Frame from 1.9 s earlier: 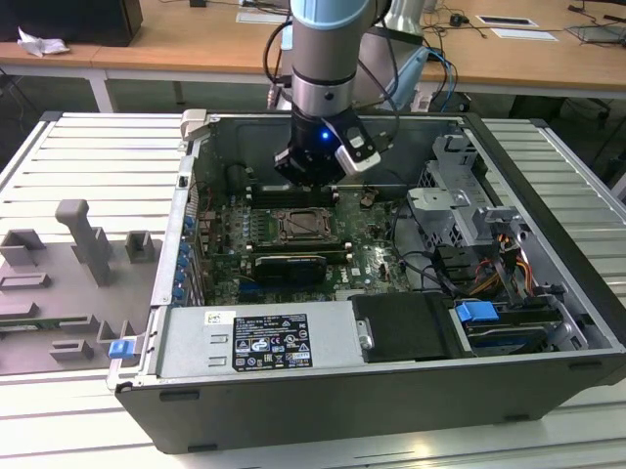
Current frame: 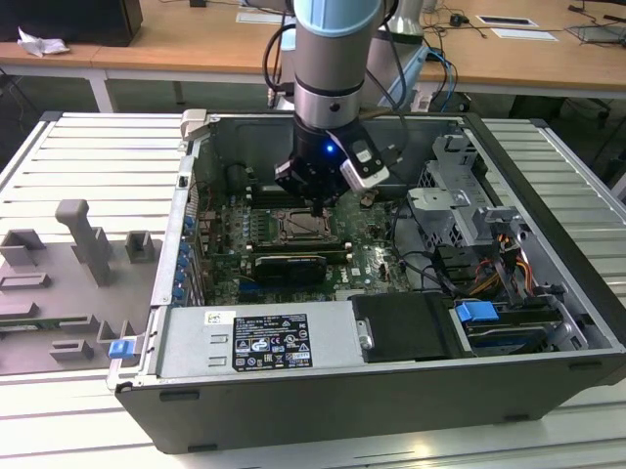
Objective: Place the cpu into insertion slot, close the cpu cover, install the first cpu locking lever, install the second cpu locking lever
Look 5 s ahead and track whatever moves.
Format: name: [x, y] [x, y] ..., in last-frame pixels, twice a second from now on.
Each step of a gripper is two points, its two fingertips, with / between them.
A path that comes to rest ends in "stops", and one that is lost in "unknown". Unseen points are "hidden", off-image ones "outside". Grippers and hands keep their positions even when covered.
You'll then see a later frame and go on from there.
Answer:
gripper: [317, 218]/[316, 218] [317, 220]/[317, 220] [318, 223]/[317, 223] [318, 225]/[318, 225] [318, 228]/[317, 228] [318, 231]/[317, 231] [316, 232]/[315, 232] [308, 230]/[307, 230] [306, 234]/[305, 234] [299, 236]/[298, 236] [299, 236]/[299, 236]

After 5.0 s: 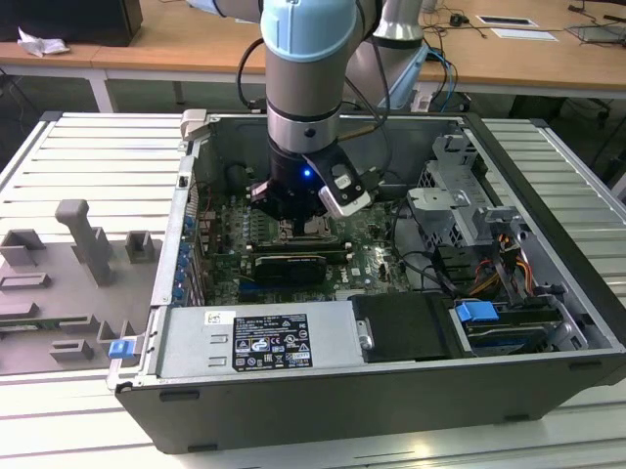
gripper: [299, 236]/[299, 236] [299, 237]/[298, 237] [298, 237]/[297, 237] [296, 237]/[296, 237] [287, 238]/[286, 238] [286, 238]/[286, 238] [285, 238]/[285, 238] [282, 241]/[282, 241] stops

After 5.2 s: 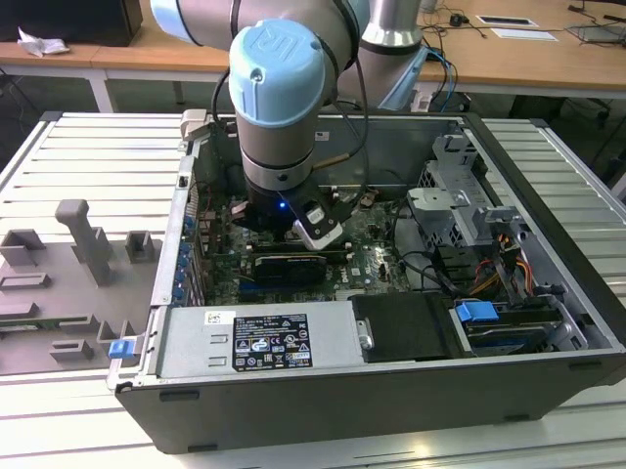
gripper: [280, 242]/[279, 242] [280, 242]/[279, 242] [282, 238]/[281, 238] [288, 236]/[288, 236] [289, 225]/[289, 226] [299, 224]/[299, 224] [301, 220]/[301, 220] [302, 219]/[302, 219] [303, 221]/[303, 222] [304, 226]/[304, 226] [305, 227]/[305, 227]

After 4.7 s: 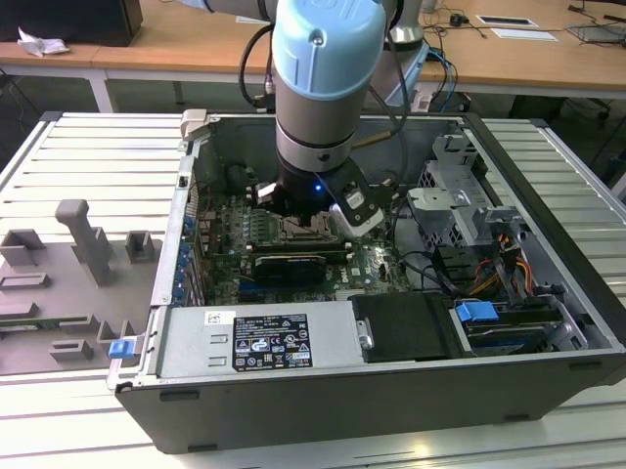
gripper: [305, 227]/[305, 227] [305, 229]/[305, 229] [296, 232]/[296, 232] [289, 237]/[288, 238] [284, 243]/[284, 243] [282, 247]/[281, 247] [280, 248]/[280, 248] [277, 247]/[277, 247] [277, 246]/[277, 246] [277, 245]/[277, 245] [277, 239]/[277, 239]

